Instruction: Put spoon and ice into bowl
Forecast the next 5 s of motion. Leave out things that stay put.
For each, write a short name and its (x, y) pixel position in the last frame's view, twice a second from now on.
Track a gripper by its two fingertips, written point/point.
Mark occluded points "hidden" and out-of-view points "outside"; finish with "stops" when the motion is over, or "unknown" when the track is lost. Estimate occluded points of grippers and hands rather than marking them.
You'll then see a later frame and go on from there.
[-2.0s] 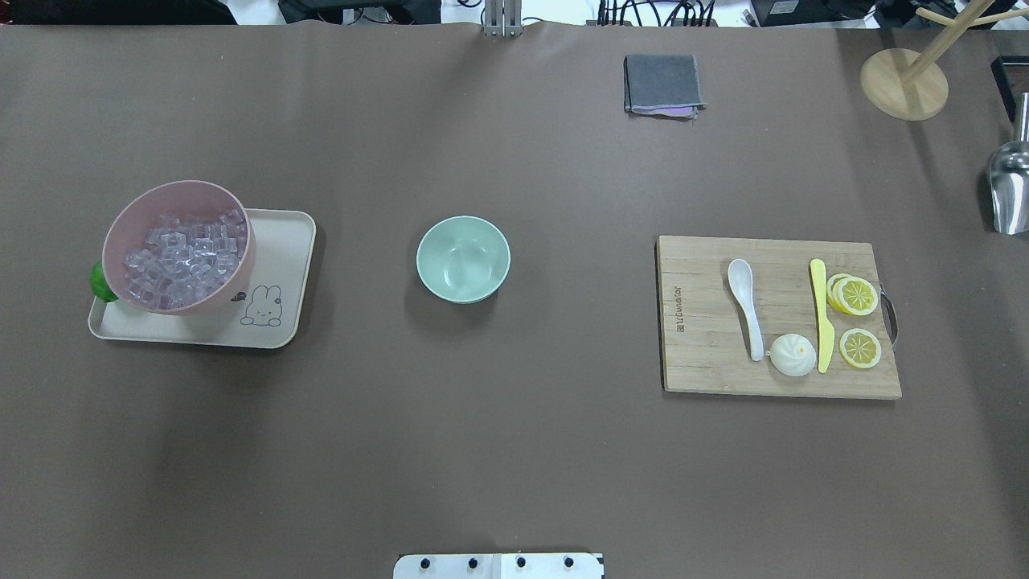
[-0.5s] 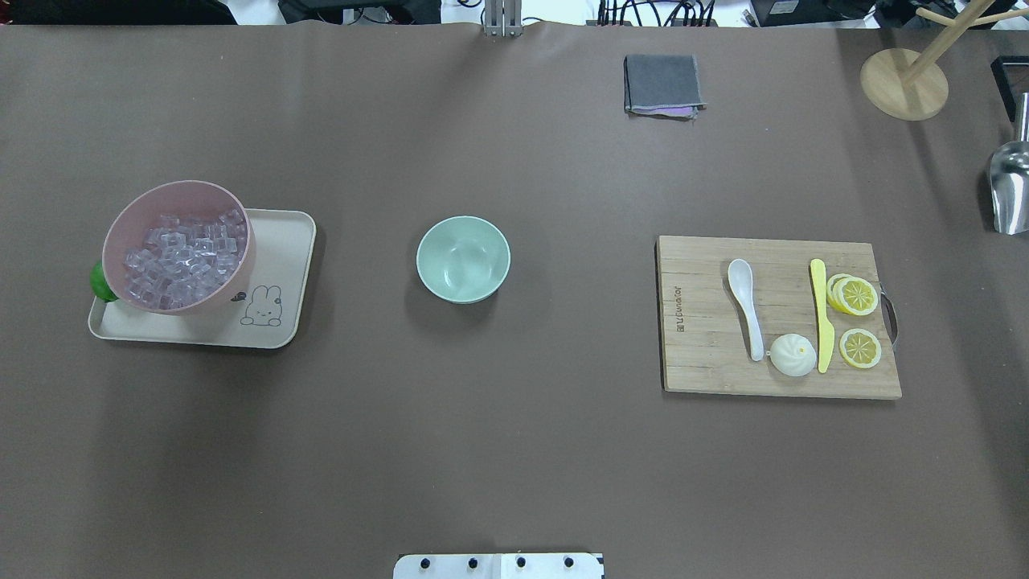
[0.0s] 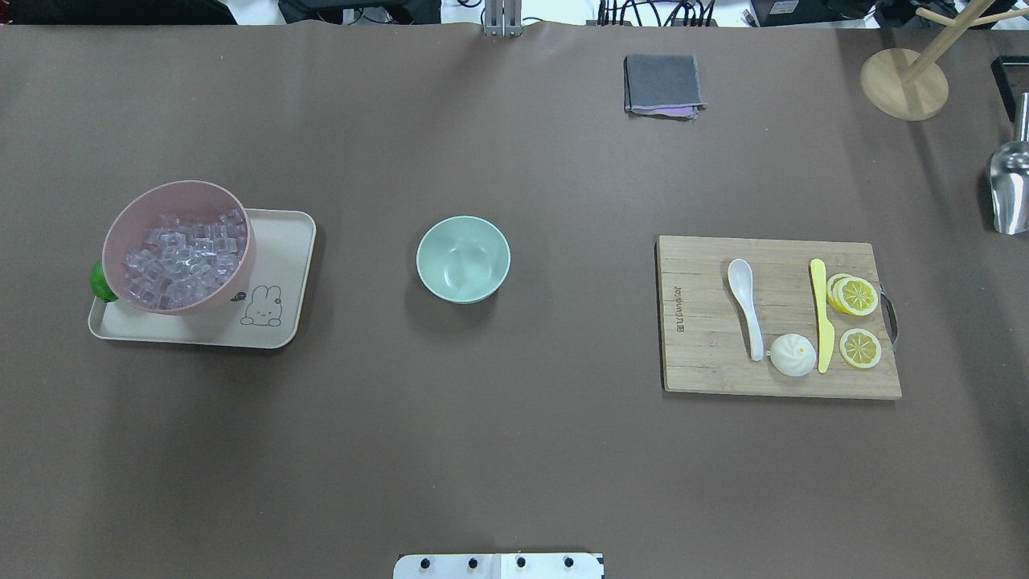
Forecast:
robot's left gripper: outside outside outside (26, 182)/(80, 205) (85, 219)/(131, 244) (108, 236)/(146, 258) (120, 240)/(155, 260) (123, 245)/(154, 263) (126, 248)/(153, 264) (139, 253)/(155, 262) (146, 251)/(158, 258)
robot's right gripper: outside outside outside outside (989, 214)/outside (955, 223)/(1008, 221) (947, 225)/(1001, 223) (945, 227)/(999, 224) (942, 229)/(996, 226) (938, 229)/(992, 227) (927, 223)/(981, 222)

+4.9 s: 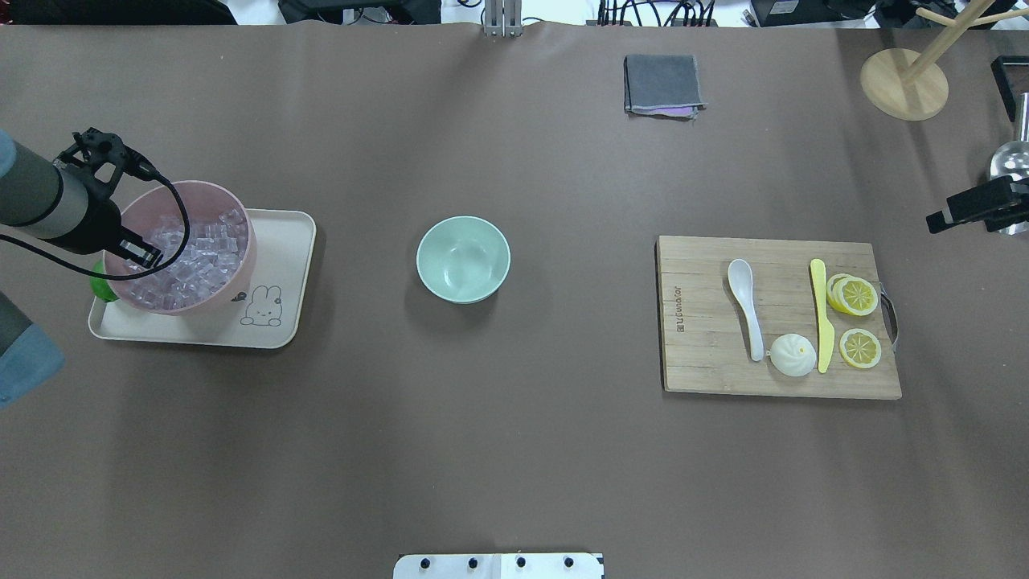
white spoon: (746, 306) (746, 306) (746, 306) (746, 306) (746, 306) (746, 306) (746, 306) (746, 306) (741, 305) (706, 284) (660, 263)
clear ice cube: (159, 264) (174, 248) (209, 221) (279, 200) (339, 206) (401, 226) (420, 235) (438, 244) (449, 254) (453, 264) (457, 273)
robot's left gripper: (144, 252)/(157, 259) (156, 237)/(168, 244) (205, 205)/(218, 211) (294, 193)/(308, 197) (366, 207)/(380, 210) (404, 220)/(417, 223) (415, 228)/(428, 230) (428, 242)/(441, 244) (434, 251)/(449, 254) (417, 242)/(460, 251) (332, 227)/(379, 240)
robot's right gripper: (931, 225)/(985, 224) (871, 208)/(927, 210) (782, 218)/(841, 222) (748, 254)/(806, 254) (737, 299)/(791, 296) (732, 319)/(781, 315) (734, 330)/(776, 324) (735, 335)/(769, 330) (744, 335)/(755, 334) (735, 329)/(746, 327) (665, 293)/(675, 291)

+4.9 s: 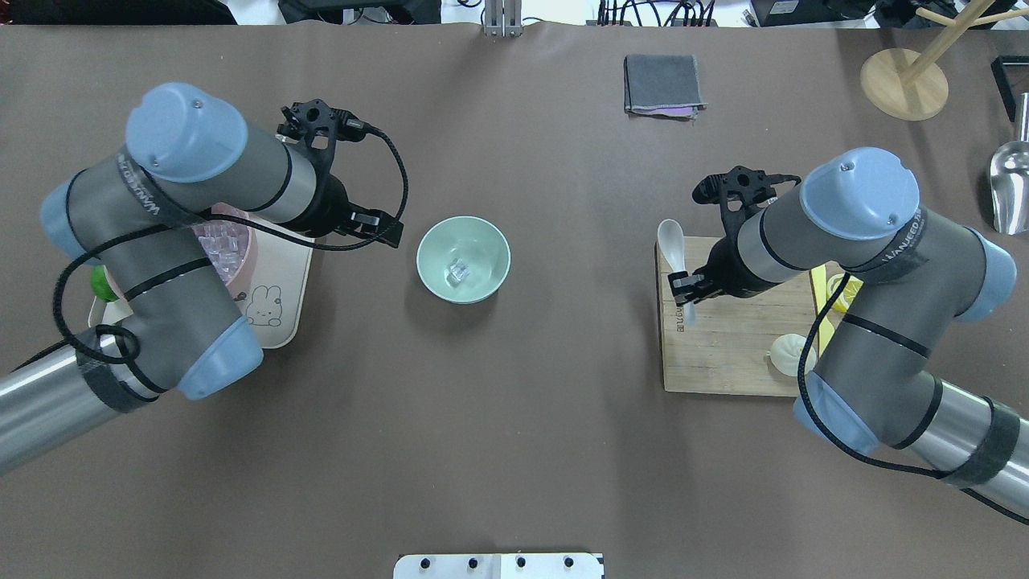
white spoon: (677, 267) (593, 249) (544, 246) (502, 242) (479, 251) (481, 270) stops
robot's left gripper: (350, 229)/(397, 241) (223, 216)/(268, 236) (152, 211)/(198, 234) (137, 208)/(183, 231) (117, 197)/(164, 220) (109, 189)/(157, 212) (88, 169)/(137, 187) outside/(54, 160) outside outside outside
robot's right gripper: (679, 299)/(689, 297) (592, 283)/(603, 280) (543, 279)/(554, 273) (513, 273)/(524, 267) (487, 267)/(498, 261) (473, 280)/(506, 260) (482, 272)/(537, 239) (627, 218)/(687, 195) (820, 173)/(882, 155) (974, 187)/outside outside

